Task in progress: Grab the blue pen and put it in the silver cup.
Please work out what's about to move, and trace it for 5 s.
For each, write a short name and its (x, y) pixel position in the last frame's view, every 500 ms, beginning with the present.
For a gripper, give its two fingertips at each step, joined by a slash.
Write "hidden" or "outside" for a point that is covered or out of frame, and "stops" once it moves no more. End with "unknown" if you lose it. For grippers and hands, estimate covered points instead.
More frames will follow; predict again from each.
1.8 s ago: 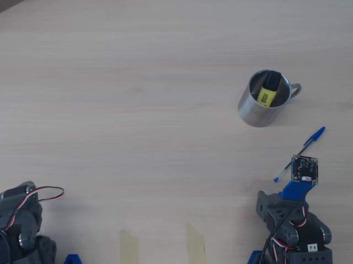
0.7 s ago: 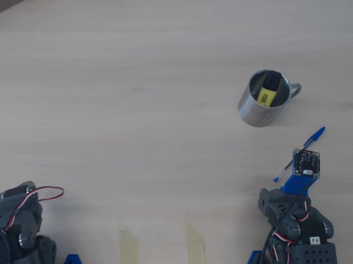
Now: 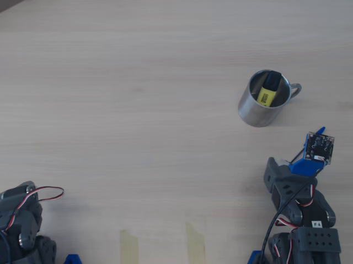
gripper: (276, 150)/(279, 154) (285, 144)/(286, 148) (298, 137)/(300, 144) (315, 142)/(318, 155) (312, 155)/(315, 168) (307, 163)/(310, 177) (306, 160)/(309, 174) (302, 159)/(306, 172) (298, 158)/(302, 171) (293, 158)/(297, 171) (289, 161)/(293, 174)

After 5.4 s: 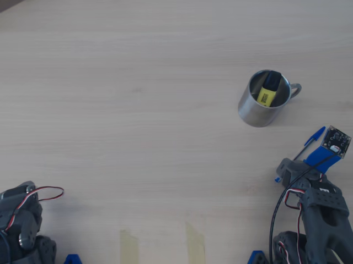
blue pen: (300, 155) (300, 154) (300, 154) (298, 153) (297, 152) (296, 152) (295, 153) (294, 151) (296, 144) (300, 136) (305, 127)
gripper: (289, 159)/(294, 172) (288, 154)/(293, 167) (288, 155)/(293, 167) (289, 159)/(290, 162) (289, 159)/(290, 162) (289, 159)/(290, 162) (290, 158)/(291, 161) (294, 149)/(294, 152) (295, 148)/(295, 149) (295, 147)/(295, 148) (302, 133)/(302, 135)

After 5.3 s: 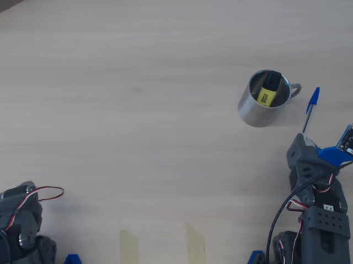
blue pen: (307, 122) (317, 97) (322, 74) (326, 66) (324, 63) (314, 64) (306, 70) (300, 67) (295, 62) (290, 57) (287, 60)
gripper: (306, 128)/(307, 129) (317, 111)/(317, 112) (319, 90)/(320, 91) (323, 86)/(324, 86) (321, 82)/(322, 83) (313, 83)/(314, 83) (307, 87)/(308, 87) (301, 79)/(302, 79) (296, 70)/(297, 71) (293, 70)/(294, 70) (288, 74)/(289, 74)

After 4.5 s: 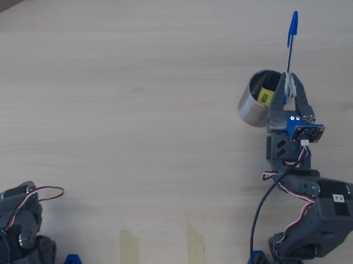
blue pen: (290, 57) (287, 60) (285, 62) (285, 63) (285, 62) (285, 61) (272, 67) (259, 78) stops
gripper: (293, 70)/(294, 70) (288, 74)/(289, 74) (289, 74)/(290, 75) (287, 78)/(288, 79) (288, 78)/(289, 79) (287, 80)/(288, 81) (287, 79)/(289, 81) (288, 77)/(290, 78) (283, 68)/(285, 70) (281, 61)/(284, 63) (287, 69)/(288, 69)

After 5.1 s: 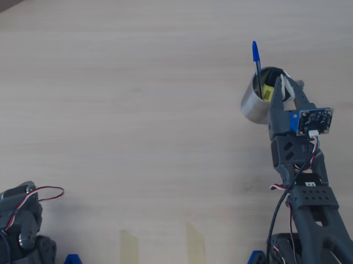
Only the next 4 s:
gripper: (288, 71)/(289, 72) (302, 89)/(302, 89) (307, 106)/(307, 106) (294, 119)/(294, 119) (280, 143)/(280, 143) (269, 173)/(269, 173) (269, 187)/(269, 187) stops

